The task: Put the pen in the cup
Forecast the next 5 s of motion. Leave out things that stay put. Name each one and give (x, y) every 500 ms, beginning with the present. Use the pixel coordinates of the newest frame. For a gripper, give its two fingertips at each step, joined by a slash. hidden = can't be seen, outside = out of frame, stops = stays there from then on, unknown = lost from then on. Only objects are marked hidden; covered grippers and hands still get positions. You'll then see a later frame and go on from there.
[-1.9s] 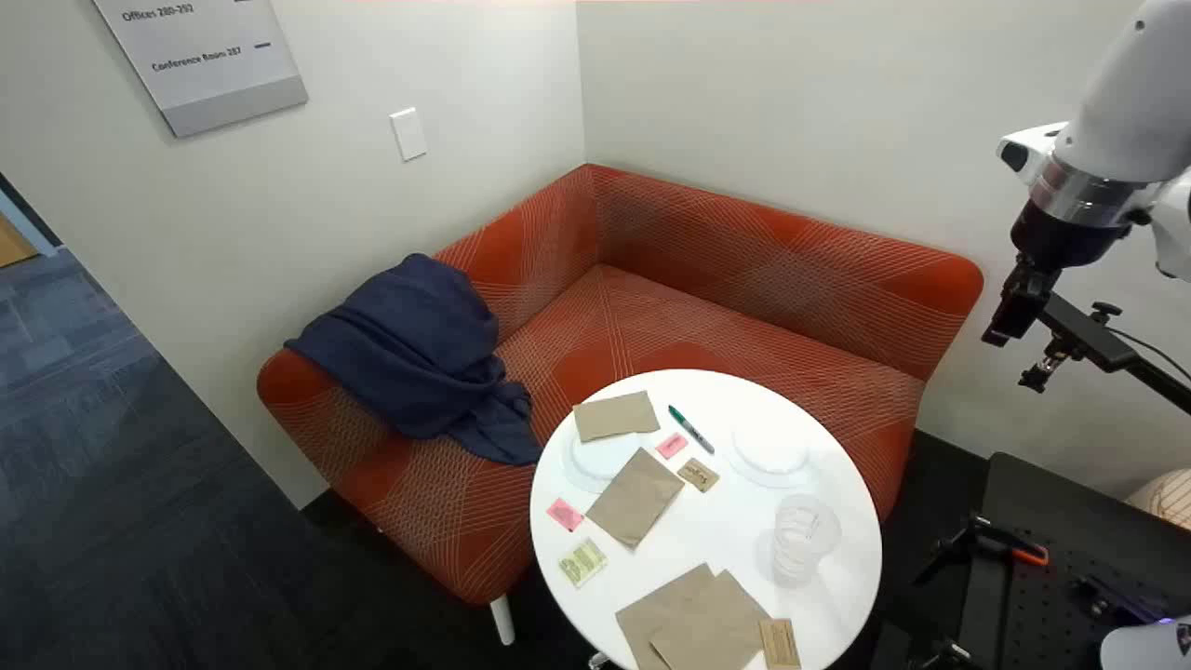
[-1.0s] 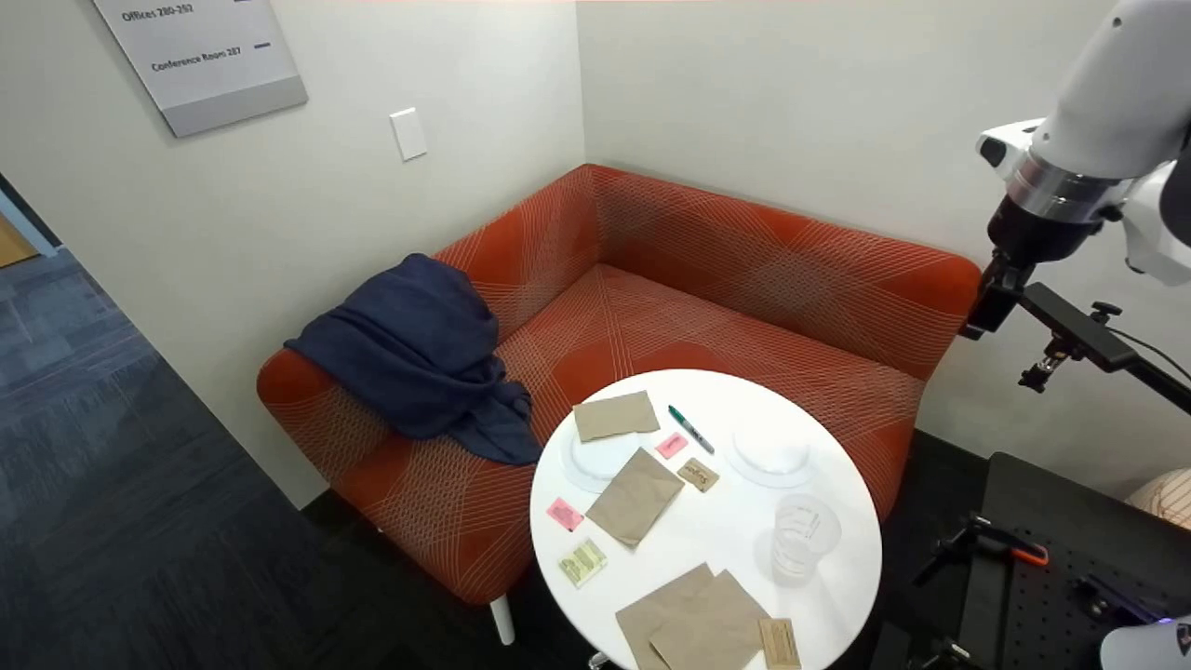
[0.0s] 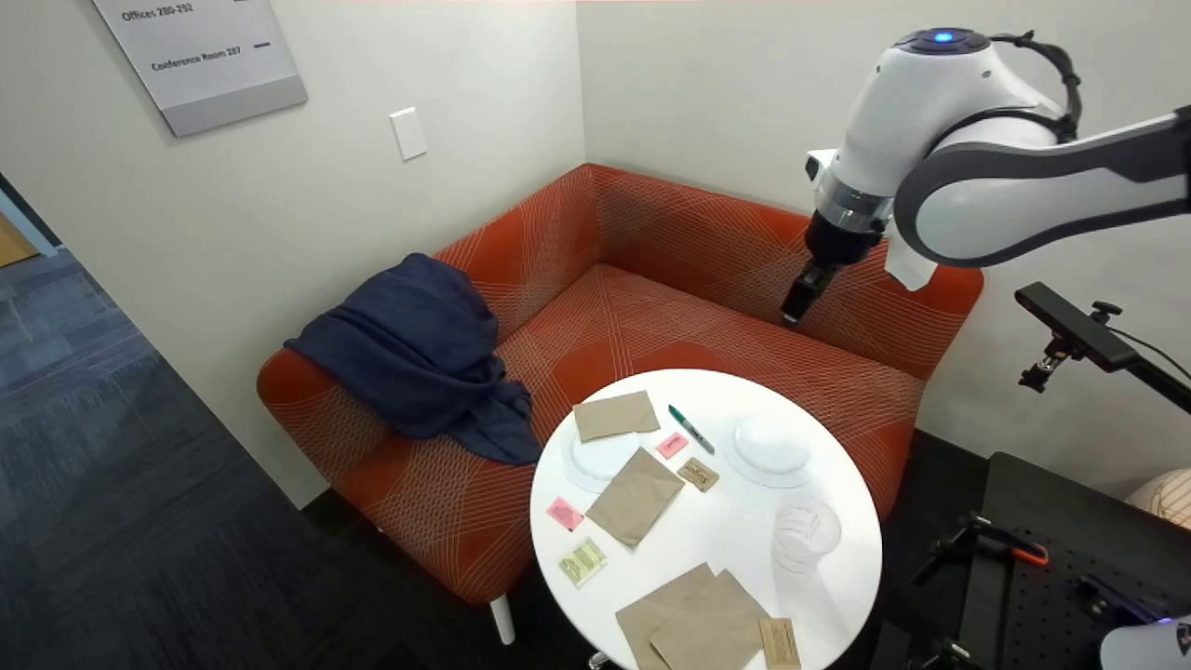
gripper: (813, 289)/(787, 324) (762, 312)/(730, 341) (727, 333)/(695, 359) (715, 355)/(684, 380) (709, 370)/(679, 396) (709, 387)/(680, 413) (708, 390)/(679, 415) (710, 395)/(681, 420) (712, 399)/(683, 424) (708, 403)/(679, 426) (705, 407)/(676, 430)

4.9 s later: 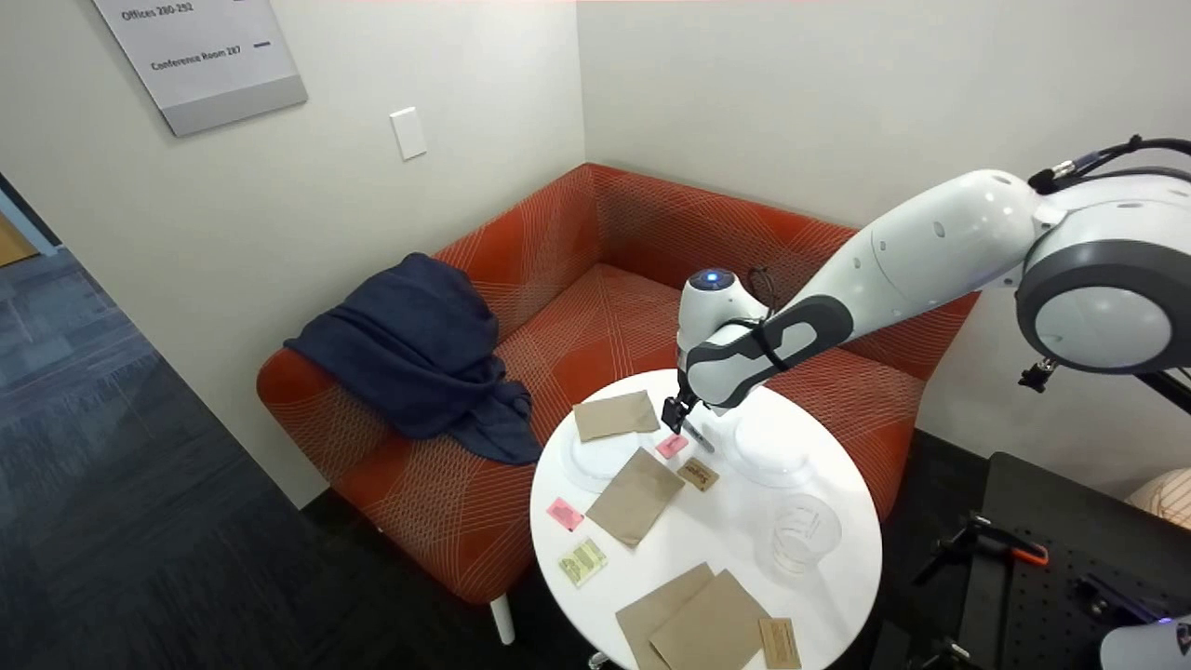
green-capped marker pen: (690, 428) (690, 428) (690, 428) (690, 428) (688, 420) (700, 404) (722, 397) (747, 397) (772, 398) (779, 399) (766, 408)
gripper: (706, 407)/(677, 430) (702, 406)/(673, 429) (695, 412)/(674, 428) (683, 416)/(678, 420) (679, 413)/(674, 417) (684, 391)/(679, 395) (714, 384)/(710, 388) (747, 385)/(743, 390) (761, 387)/(758, 393) (762, 389)/(759, 395) (745, 400)/(744, 406)

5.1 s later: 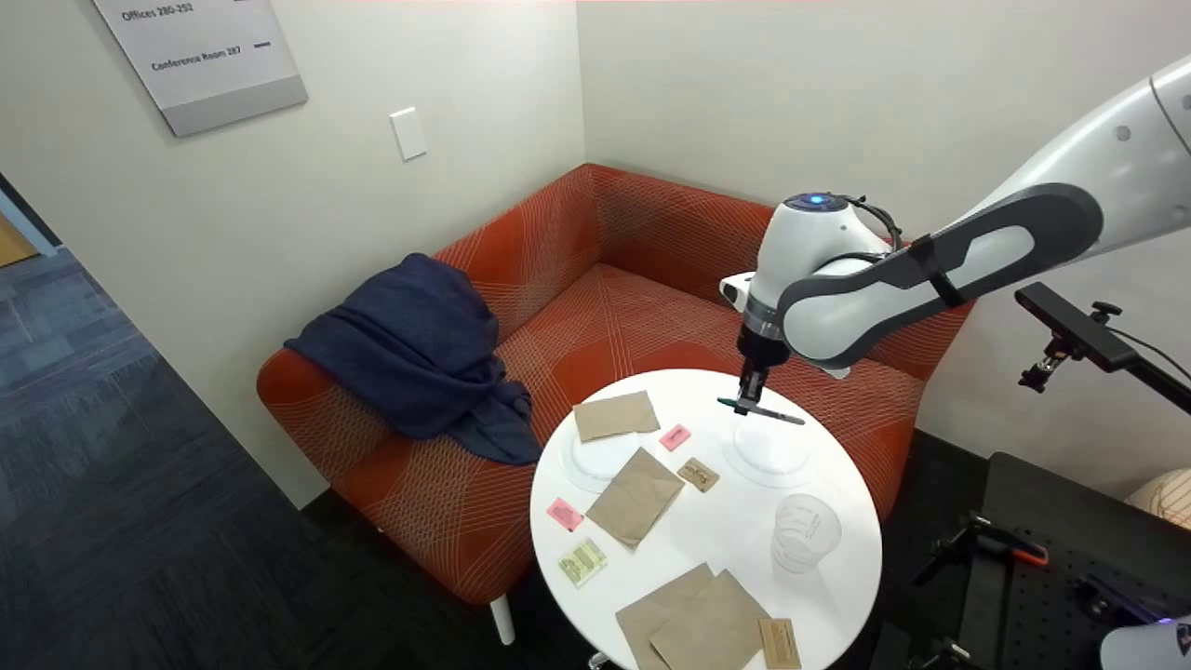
green-capped marker pen: (761, 411) (752, 413) (759, 425) (769, 437) (773, 451) (775, 464) (786, 472) (799, 478) (808, 487) (809, 493) (809, 499)
gripper: (741, 404)/(740, 410) (733, 409)/(735, 414) (739, 423)/(743, 429) (753, 439)/(760, 444) (761, 454)/(770, 458) (762, 471)/(772, 473) (780, 478)/(791, 479) (795, 480)/(808, 480) (804, 489)/(816, 488) (808, 505)/(820, 504) (808, 504)/(819, 504)

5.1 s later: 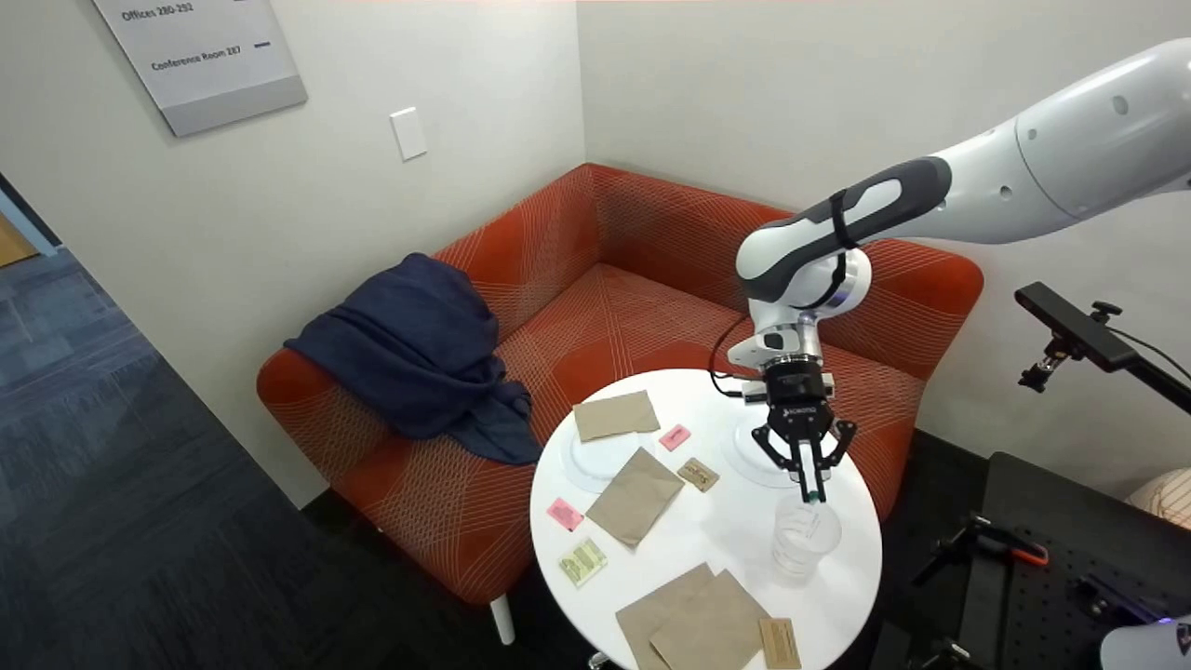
green-capped marker pen: (810, 501) (812, 508) (811, 513) (806, 517) (802, 518) (796, 520) (791, 535) (789, 547) stops
gripper: (807, 503)/(819, 503) (808, 504)/(820, 503) (812, 514)/(823, 514) (802, 516)/(813, 516) (801, 520)/(812, 520) (795, 519)/(805, 519) (777, 521)/(812, 521) (760, 501)/(824, 500) (765, 479)/(834, 478) (761, 460)/(834, 458) (761, 453)/(837, 450)

